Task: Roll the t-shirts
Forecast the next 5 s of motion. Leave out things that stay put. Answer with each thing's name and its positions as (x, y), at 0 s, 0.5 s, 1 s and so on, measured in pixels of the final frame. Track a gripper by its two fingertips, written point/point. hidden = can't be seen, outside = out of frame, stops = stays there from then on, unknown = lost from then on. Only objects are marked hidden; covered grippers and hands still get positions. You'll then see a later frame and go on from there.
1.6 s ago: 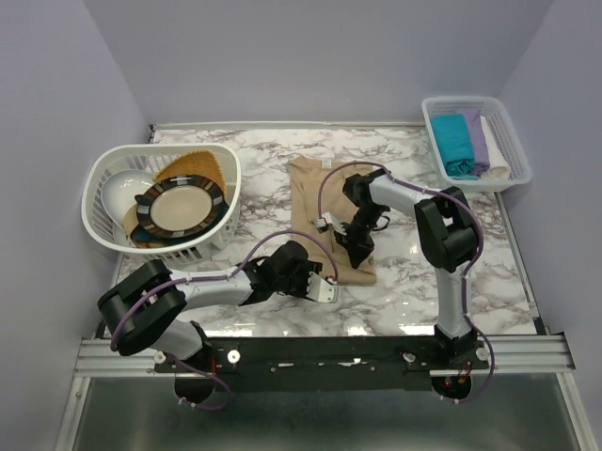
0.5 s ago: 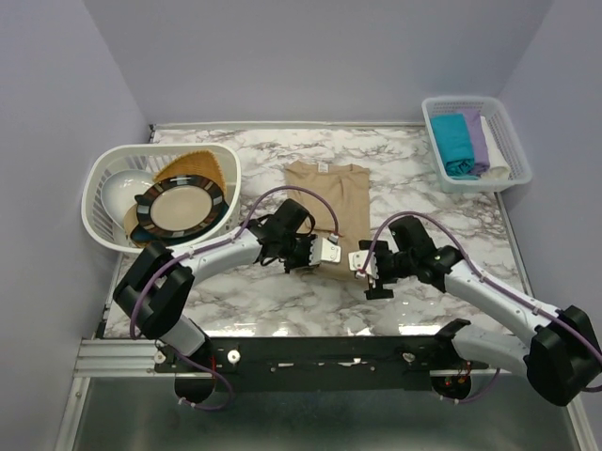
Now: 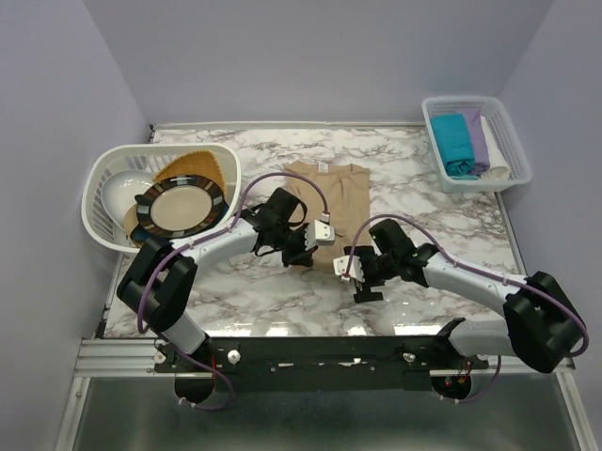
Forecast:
robot's left gripper: (312, 264)/(312, 264) (302, 259)/(304, 274) (310, 259)/(311, 285) (313, 270)/(313, 271) (309, 271)/(309, 271) (308, 260)/(308, 260) (302, 253)/(302, 260) (300, 257)/(298, 279) (309, 259)/(308, 278) (313, 262)/(313, 262) (314, 267)/(314, 267)
robot's right gripper: (355, 294)/(349, 264) (349, 268)/(349, 268) (351, 271)/(351, 271) (356, 273)/(356, 273) (357, 279)/(357, 279) (356, 272)/(356, 272) (358, 270)/(358, 270) (355, 264)/(355, 264) (354, 263)/(354, 262) (354, 264)/(354, 262) (378, 243)/(382, 220)

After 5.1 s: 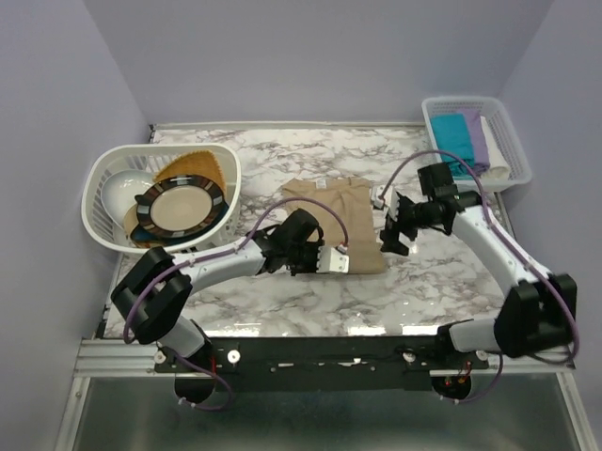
tan t-shirt: (336, 226) (335, 226) (334, 225) (332, 226) (330, 226) (329, 228) (330, 234) (332, 243) (332, 243) stops
robot's left gripper: (318, 266)/(318, 266) (320, 265)/(320, 265) (317, 263)/(317, 263) (304, 253)/(306, 273) (308, 251)/(313, 274) (310, 256)/(312, 267) (306, 268)/(306, 269) (304, 268)/(304, 268) (302, 257)/(303, 260) (301, 239)/(305, 261) (297, 260)/(301, 284)
robot's right gripper: (380, 249)/(384, 221) (366, 279)/(364, 248) (358, 277)/(355, 250) (354, 256)/(354, 256) (355, 258)/(355, 258) (358, 261)/(358, 261) (353, 264)/(353, 264) (357, 276)/(357, 276) (355, 274)/(355, 273) (351, 269)/(351, 268) (351, 268)/(351, 268)

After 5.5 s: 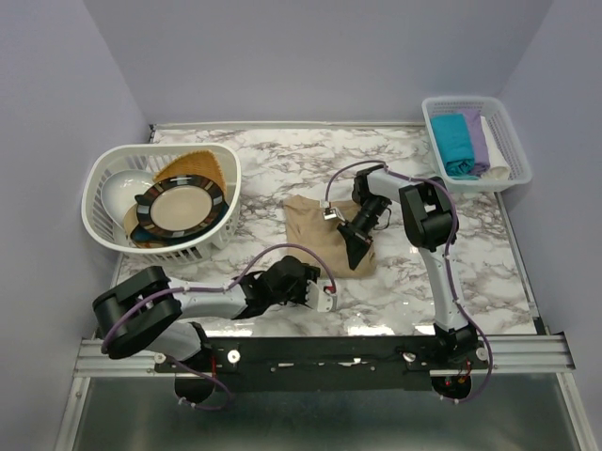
tan t-shirt: (329, 239) (330, 237) (335, 244) (334, 244) (333, 244) (332, 244) (333, 243) (335, 243) (336, 245) (336, 252) (335, 268)
robot's left gripper: (309, 265)/(307, 283) (314, 264)/(314, 264) (312, 267)/(312, 267) (316, 268)/(316, 268) (316, 266)/(316, 266) (298, 256)/(299, 280) (295, 245)/(301, 275) (304, 245)/(308, 276) (308, 258)/(308, 277) (306, 272)/(306, 275) (304, 281)/(304, 283)
robot's right gripper: (351, 268)/(351, 268) (350, 268)/(351, 268) (378, 256)/(383, 240) (366, 291)/(364, 259) (359, 285)/(357, 260) (356, 264)/(356, 264) (357, 267)/(357, 267) (358, 268)/(358, 268) (360, 269)/(360, 268) (361, 272)/(361, 271) (363, 282)/(363, 281)

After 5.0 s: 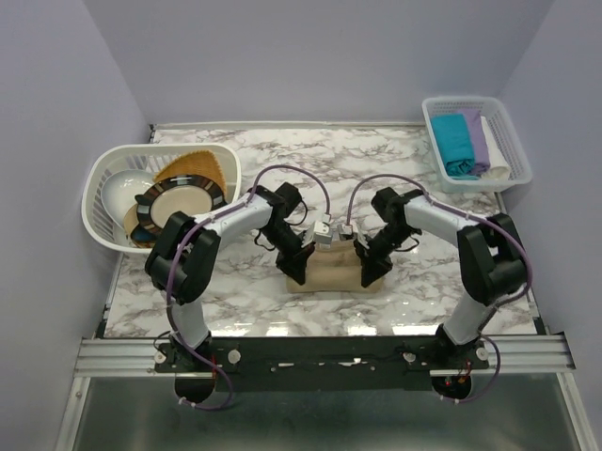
tan t-shirt: (335, 268) (333, 264) (330, 260) (328, 256) (328, 256) (328, 256) (330, 255) (333, 253) (334, 266) (331, 287) (330, 288)
robot's left gripper: (304, 281)/(304, 283) (297, 275)/(297, 276) (292, 261)/(296, 265) (291, 229)/(298, 261) (295, 256)/(296, 285) (300, 266)/(298, 289) (303, 258)/(302, 280) (306, 258)/(306, 260) (303, 272)/(302, 274) (303, 286)/(303, 288) (304, 284)/(304, 286)
robot's right gripper: (363, 282)/(363, 281) (356, 279)/(356, 278) (353, 271)/(353, 270) (354, 269)/(354, 269) (354, 268)/(354, 268) (354, 268)/(354, 268) (354, 268)/(354, 268) (354, 268)/(355, 268) (373, 266)/(378, 250) (369, 281)/(372, 248) (358, 310)/(355, 278)

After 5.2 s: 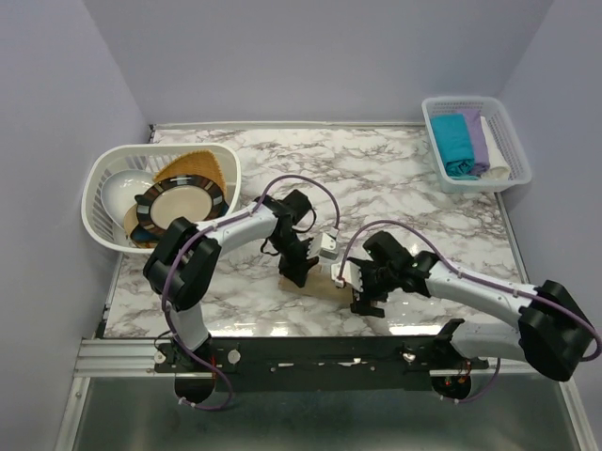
tan t-shirt: (329, 288) (335, 278) (339, 269) (340, 266) (341, 267) (341, 266) (342, 266) (342, 266) (342, 265) (342, 264) (341, 261)
robot's left gripper: (304, 284)/(304, 285) (304, 278)/(304, 279) (317, 250)/(317, 253) (303, 226)/(303, 235) (318, 239)/(318, 239) (334, 248)/(334, 248) (343, 260)/(343, 260) (346, 256)/(346, 256) (346, 254)/(346, 254) (346, 253)/(346, 253) (343, 250)/(343, 250)
robot's right gripper: (358, 312)/(356, 282) (358, 290)/(357, 289) (363, 281)/(363, 279) (366, 281)/(365, 280) (365, 279)/(365, 278) (365, 278)/(365, 278) (365, 277)/(365, 276) (382, 246)/(391, 218) (356, 287)/(355, 255) (346, 283)/(343, 253) (338, 269)/(336, 259)

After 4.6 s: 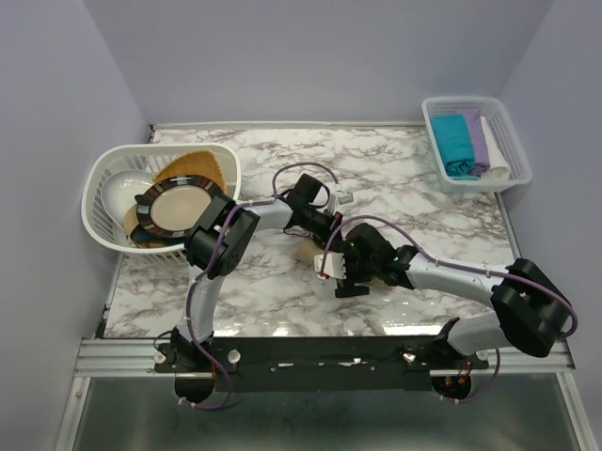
tan t-shirt: (342, 264) (341, 260) (351, 241) (408, 163) (480, 103) (498, 122) (507, 133) (505, 135) stops
robot's left gripper: (346, 253)/(346, 253) (342, 245)/(342, 245) (314, 159)/(314, 159) (296, 152)/(296, 152) (296, 167)/(296, 167) (295, 172)/(295, 172) (295, 172)/(295, 172) (295, 174)/(295, 174) (279, 137)/(290, 147) (234, 105)/(260, 124) (240, 150)/(262, 169)
robot's right gripper: (346, 284)/(343, 254) (337, 265)/(336, 260) (345, 240)/(345, 240) (415, 147)/(415, 147) (498, 96)/(498, 96) (506, 114)/(506, 114) (503, 131)/(503, 131) (491, 140)/(511, 126) (408, 121)/(440, 101) (383, 163)/(410, 151) (413, 140)/(433, 134)

